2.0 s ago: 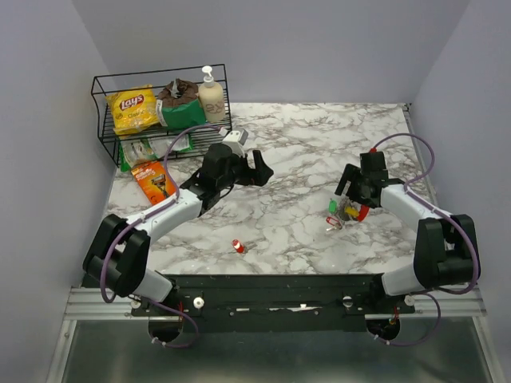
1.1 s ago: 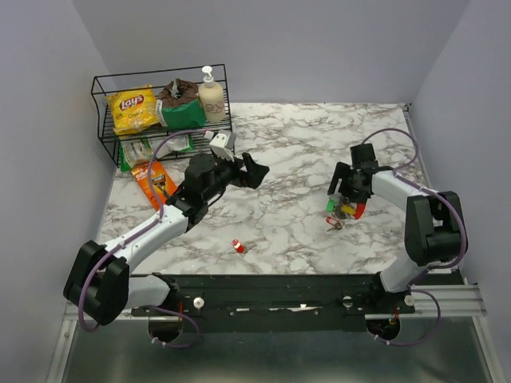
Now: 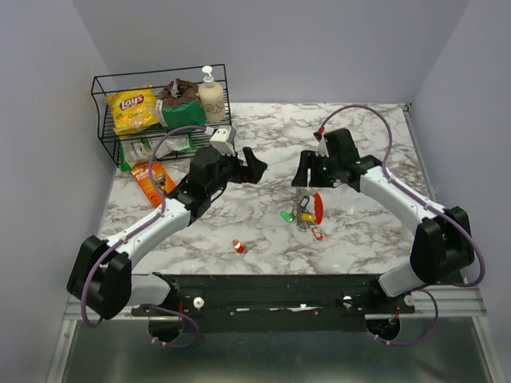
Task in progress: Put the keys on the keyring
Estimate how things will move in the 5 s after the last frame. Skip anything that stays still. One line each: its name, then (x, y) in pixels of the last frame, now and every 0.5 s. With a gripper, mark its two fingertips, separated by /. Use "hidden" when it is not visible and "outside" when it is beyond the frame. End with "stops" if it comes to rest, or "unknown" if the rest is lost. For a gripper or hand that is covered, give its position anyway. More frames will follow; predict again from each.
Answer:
robot's left gripper: (244, 161)/(266, 164) (266, 170)/(284, 172) (280, 180)/(295, 179) (284, 192)/(296, 191) (278, 198)/(292, 197) (264, 196)/(278, 193) (265, 196)/(279, 193) (265, 196)/(279, 193) (265, 196)/(279, 193) (265, 196)/(279, 194) (275, 197)/(287, 196)
robot's right gripper: (293, 184)/(309, 185) (303, 186)/(320, 188) (315, 184)/(330, 189) (313, 185)/(328, 190) (305, 193)/(319, 195) (298, 199)/(308, 198) (296, 212)/(303, 211) (300, 209)/(300, 209) (293, 203)/(302, 200) (288, 190)/(295, 188) (294, 191)/(302, 190)

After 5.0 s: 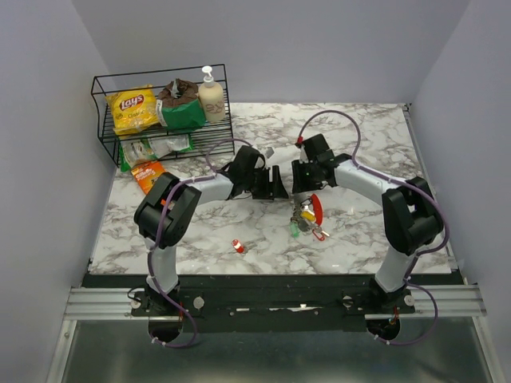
robot's left gripper: (275, 197)/(287, 196) (284, 199)/(294, 199) (286, 194)/(295, 195) (282, 199)/(291, 200) (286, 207)/(291, 208) (290, 210)/(293, 211) (290, 209)/(295, 209) (291, 209)/(295, 209) (288, 205)/(293, 205) (293, 202)/(298, 203) (293, 206)/(297, 206)

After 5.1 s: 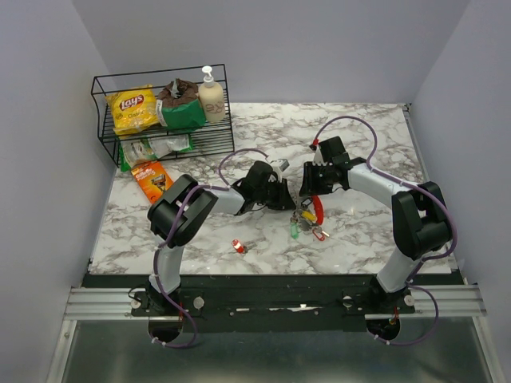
red-handled keyring with tagged keys: (308, 214) (305, 208) (297, 202) (296, 200) (294, 203) (291, 203) stops
robot's left gripper: (294, 206)/(295, 206) (291, 199)/(291, 199) (284, 190)/(284, 190) (284, 193)/(284, 193) (282, 200)/(282, 200) (270, 183)/(286, 193) (254, 191)/(271, 195) (259, 199)/(271, 200) (265, 199)/(271, 199) (266, 199)/(270, 199) (268, 195)/(270, 195)
robot's right gripper: (300, 194)/(308, 194) (300, 190)/(308, 190) (294, 177)/(299, 174) (293, 180)/(297, 176) (293, 188)/(297, 186) (293, 193)/(300, 190) (293, 202)/(300, 200) (291, 200)/(297, 199) stops

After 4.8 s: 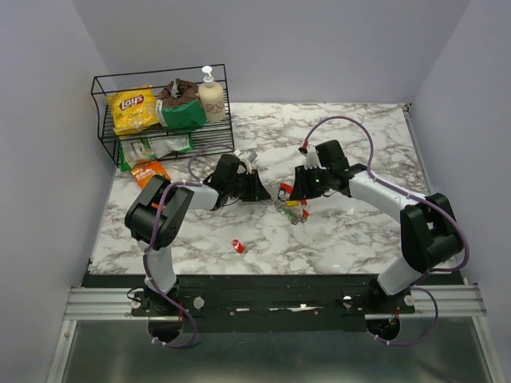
robot's right gripper: (290, 198)/(296, 197) (290, 198)/(296, 197) (290, 199)/(296, 197) (287, 191)/(293, 189) (280, 188)/(289, 182) (274, 198)/(285, 189) (278, 197)/(291, 191) (278, 201)/(286, 199) (280, 203)/(285, 202) (280, 203)/(283, 203) (281, 201)/(281, 201)

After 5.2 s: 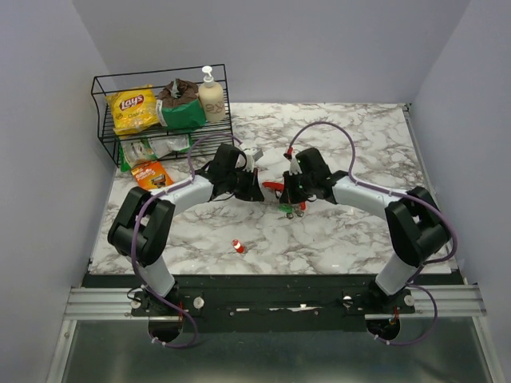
red-handled keyring with tagged keys: (283, 198) (278, 194) (274, 188) (273, 196) (278, 211) (287, 227) (287, 228) (283, 228) stops
robot's left gripper: (264, 198)/(264, 198) (252, 178)/(266, 183) (248, 165)/(263, 172) (261, 164)/(269, 169) (260, 178)/(268, 184) (268, 194)/(276, 201) (278, 204)/(280, 208) (275, 211)/(278, 215) (278, 210)/(279, 212) stops
robot's right gripper: (281, 200)/(281, 200) (280, 180)/(280, 180) (278, 172)/(278, 172) (274, 179)/(274, 179) (282, 201)/(282, 201) (284, 217)/(284, 217) (282, 219)/(282, 219) (279, 215)/(279, 215) (281, 215)/(281, 215) (282, 214)/(282, 214) (283, 211)/(283, 211)

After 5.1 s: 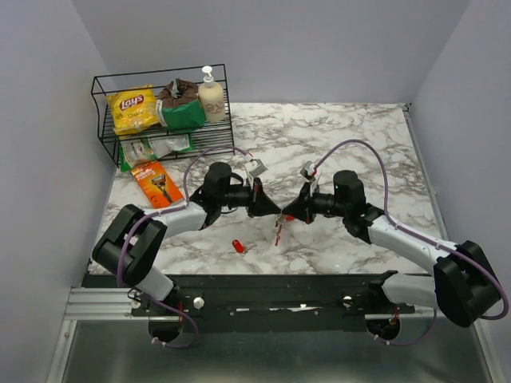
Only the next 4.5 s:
red-handled keyring with tagged keys: (280, 227) (281, 226) (281, 226) (278, 222) (277, 217) (273, 195) (272, 193) (278, 207) (287, 215) (286, 223)
robot's left gripper: (281, 210)/(281, 210) (279, 207)/(279, 207) (278, 208)/(278, 208) (277, 206)/(277, 206) (260, 186)/(268, 193) (250, 178)/(260, 185) (245, 178)/(256, 184) (253, 184)/(263, 189) (273, 195)/(278, 200) (276, 205)/(279, 210)
robot's right gripper: (282, 210)/(282, 210) (279, 207)/(279, 206) (279, 209)/(279, 208) (278, 207)/(278, 207) (278, 199)/(278, 199) (278, 179)/(278, 179) (273, 183)/(273, 183) (283, 211)/(283, 211) (286, 215)/(286, 215) (283, 216)/(283, 216)

